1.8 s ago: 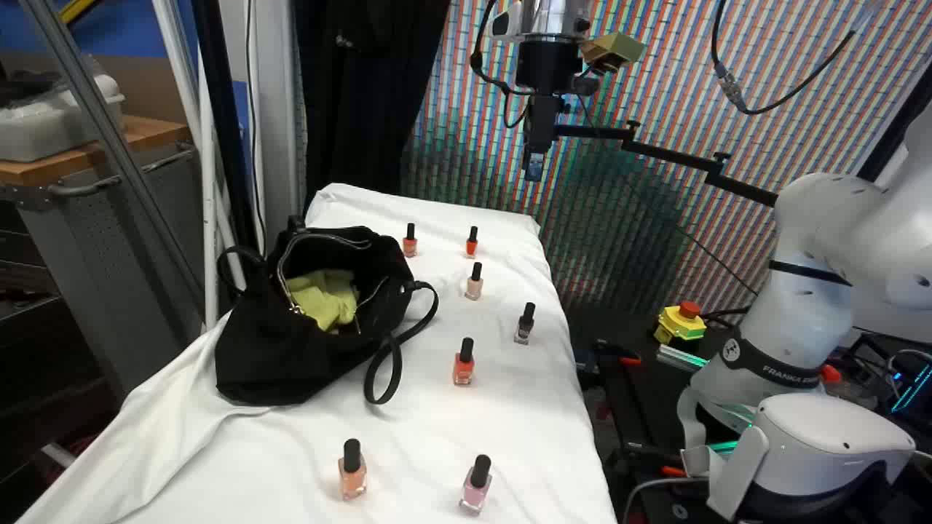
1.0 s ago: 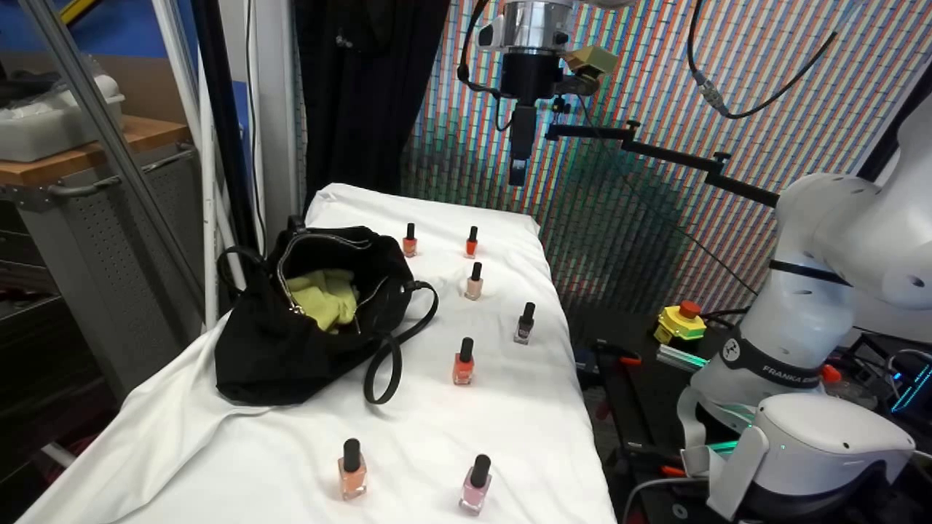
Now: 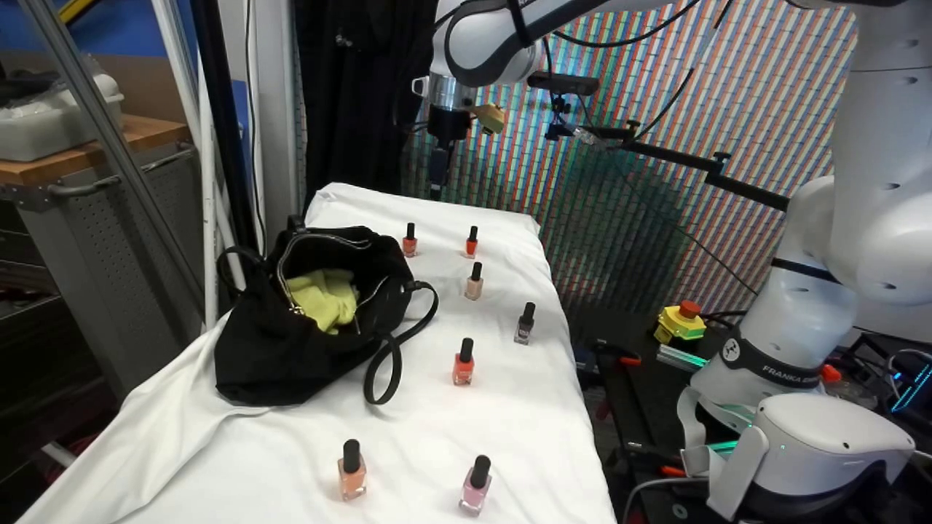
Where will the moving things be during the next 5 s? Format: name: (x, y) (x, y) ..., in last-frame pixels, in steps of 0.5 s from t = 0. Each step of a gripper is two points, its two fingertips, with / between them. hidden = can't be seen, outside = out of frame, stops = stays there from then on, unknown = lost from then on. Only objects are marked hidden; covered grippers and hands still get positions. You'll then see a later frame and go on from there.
coral nail polish bottle: (409, 240) (409, 240) (409, 240) (409, 240) (409, 240) (409, 240) (409, 240) (409, 240) (412, 241) (412, 235) (410, 221)
gripper: (443, 185)/(437, 200) (424, 203)/(423, 218) (411, 216)/(413, 231) (414, 220)/(411, 236) (416, 225)/(405, 240) (419, 232)/(404, 247) (419, 241)/(403, 256) (419, 241)/(403, 256) (419, 248)/(409, 257) (422, 252)/(416, 259) (420, 224)/(415, 232)

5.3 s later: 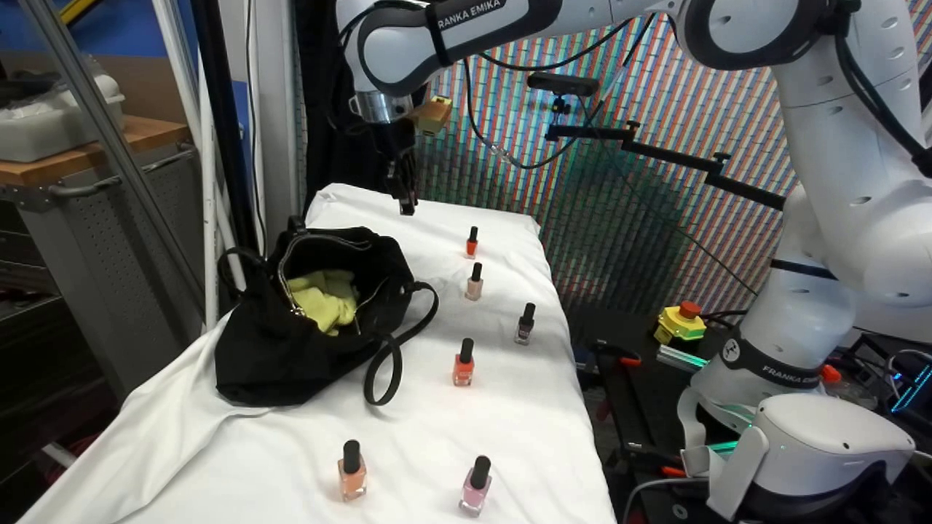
coral nail polish bottle: (406, 199) (379, 221) (358, 254) (333, 274) (333, 310) (334, 320) (335, 327) stops
gripper: (415, 203)/(410, 212) (385, 223)/(384, 235) (365, 257)/(367, 272) (336, 272)/(336, 288) (333, 270)/(332, 301) (370, 239)/(373, 274) (434, 205)/(435, 233) (485, 203)/(481, 223) (504, 212)/(497, 230) (503, 210)/(499, 229) (495, 220)/(494, 239)

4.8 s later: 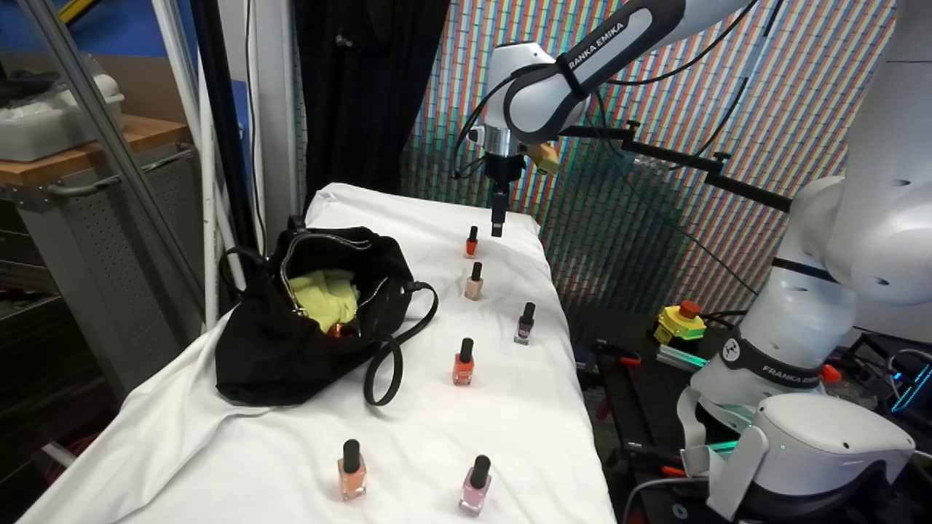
gripper: (498, 216)/(497, 235) (491, 226)/(491, 245) (482, 235)/(484, 254) (477, 241)/(479, 260) (474, 240)/(476, 259) (470, 237)/(474, 258) (467, 235)/(473, 256) (467, 235)/(474, 256) (467, 244)/(479, 264) stops

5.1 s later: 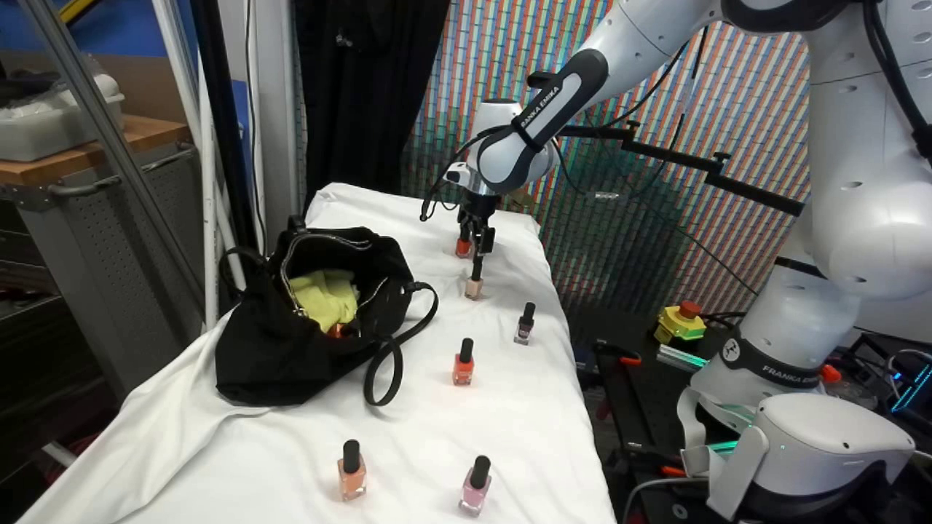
red nail polish bottle: (463, 242) (466, 246) (465, 246) (450, 227) (426, 234) (401, 249) (375, 263) (363, 285) (354, 304) stops
gripper: (464, 243)/(478, 262) (464, 250)/(473, 261) (464, 252)/(471, 260) (450, 232)/(457, 241) (417, 225)/(424, 238) (393, 246)/(403, 260) (376, 266)/(384, 282) (348, 267)/(350, 284) (343, 246)/(345, 279) (389, 222)/(397, 253) (449, 197)/(455, 221)

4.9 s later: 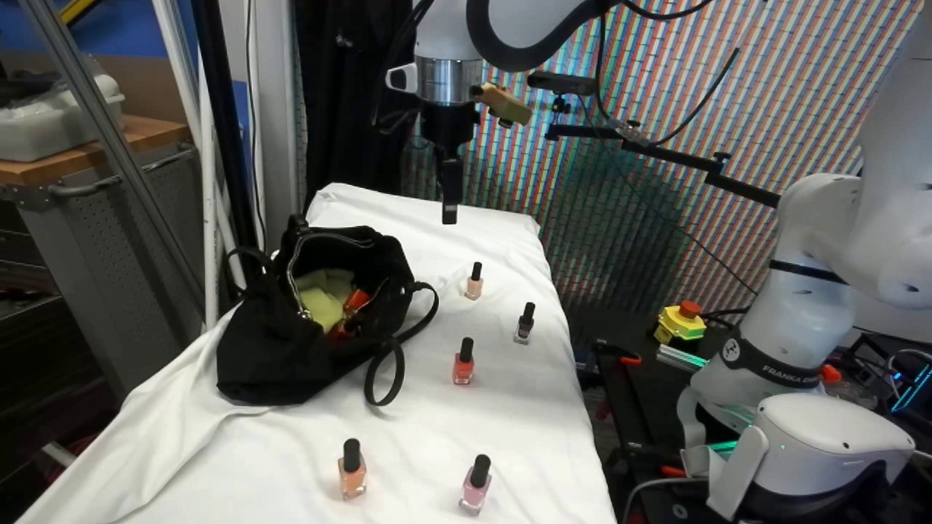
beige nail polish bottle: (475, 282) (475, 282) (475, 282) (475, 282) (475, 282) (475, 282) (475, 282) (474, 282) (474, 279) (468, 266) (429, 241)
gripper: (443, 197)/(450, 222) (476, 215)/(476, 235) (484, 241)/(480, 262) (484, 261)/(478, 282) (483, 270)/(475, 291) (482, 278)/(471, 299) (481, 278)/(471, 298) (477, 286)/(471, 297) (477, 288)/(472, 297) (475, 266)/(473, 276) (431, 237)/(429, 251)

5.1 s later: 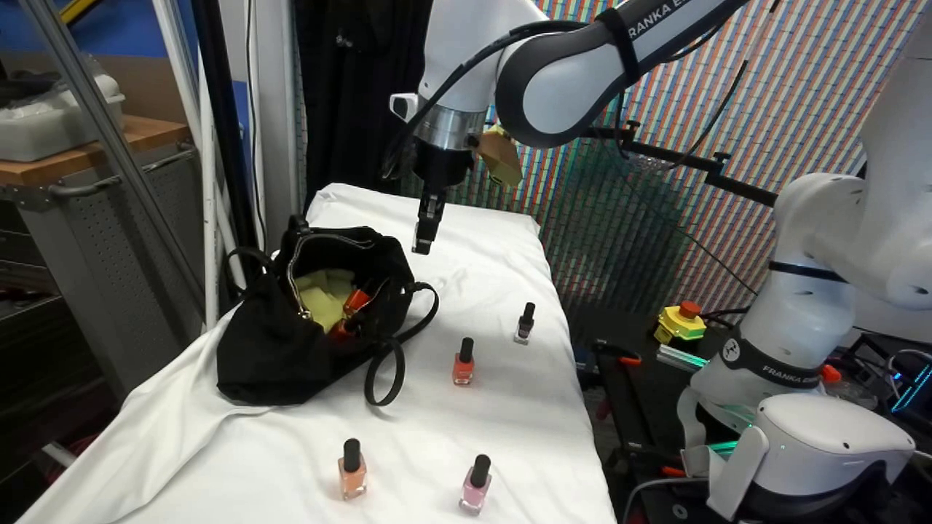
beige nail polish bottle: (424, 237) (369, 272) (337, 268) (329, 281) (333, 286) stops
gripper: (424, 238)/(422, 252) (375, 255)/(373, 273) (339, 258)/(335, 276) (323, 249)/(314, 274) (336, 245)/(324, 284) (403, 237)/(405, 270) (468, 232)/(474, 259) (525, 247)/(533, 272) (545, 265)/(553, 290) (532, 272)/(535, 298) (535, 294)/(535, 323)

